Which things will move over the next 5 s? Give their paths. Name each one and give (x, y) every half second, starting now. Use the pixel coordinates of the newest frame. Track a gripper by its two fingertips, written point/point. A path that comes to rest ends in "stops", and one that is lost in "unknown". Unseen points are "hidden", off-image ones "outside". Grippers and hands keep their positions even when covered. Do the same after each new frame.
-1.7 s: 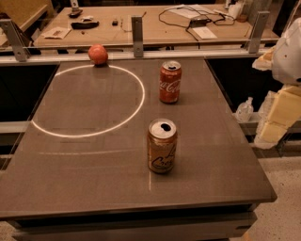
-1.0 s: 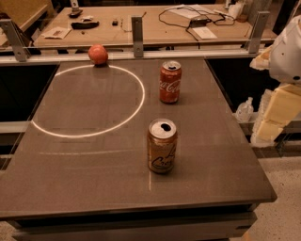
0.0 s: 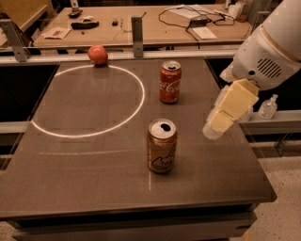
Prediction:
robot gripper: (210, 134)/(222, 76) (181, 123)/(207, 68) (152, 113)/(193, 61) (133, 105)/(183, 56) (130, 105)/(182, 56) (73, 128)/(116, 72) (35, 145)/(72, 86) (19, 152)/(55, 95) (29, 145)/(66, 93) (47, 135)/(94, 92) (58, 132)/(107, 93)

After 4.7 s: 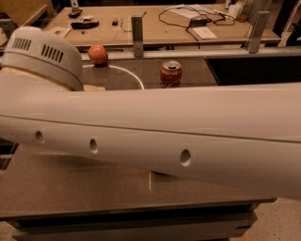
gold LaCroix can: (162, 146) (162, 146) (162, 146) (162, 146) (162, 146) (162, 146) (162, 145) (163, 142) (162, 140) (162, 138) (161, 137)
robot gripper: (53, 132)/(103, 92) (60, 132)/(108, 94) (68, 132)/(114, 96) (76, 127)/(121, 92) (78, 109)/(130, 73) (80, 99)/(135, 66) (80, 91)/(137, 63) (80, 85)/(138, 61) (79, 70)/(143, 59) (77, 61)/(144, 64) (71, 56)/(139, 64)

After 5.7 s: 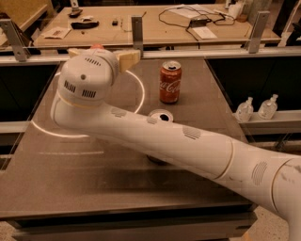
gold LaCroix can: (160, 137) (161, 135) (161, 134) (161, 134) (161, 134) (161, 134) (161, 134) (154, 133) (132, 131) (111, 131) (107, 136)
robot gripper: (70, 51)/(139, 54) (72, 35)/(139, 29) (78, 15)/(139, 5) outside outside (75, 8)/(127, 0) (75, 8)/(127, 0) (78, 14)/(130, 3) (80, 34)/(133, 13) (95, 33)/(143, 13) (103, 24)/(150, 7)

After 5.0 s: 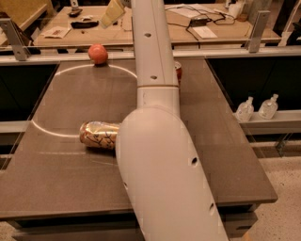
gold LaCroix can: (107, 136) (103, 143) hidden hidden hidden hidden hidden hidden hidden hidden hidden

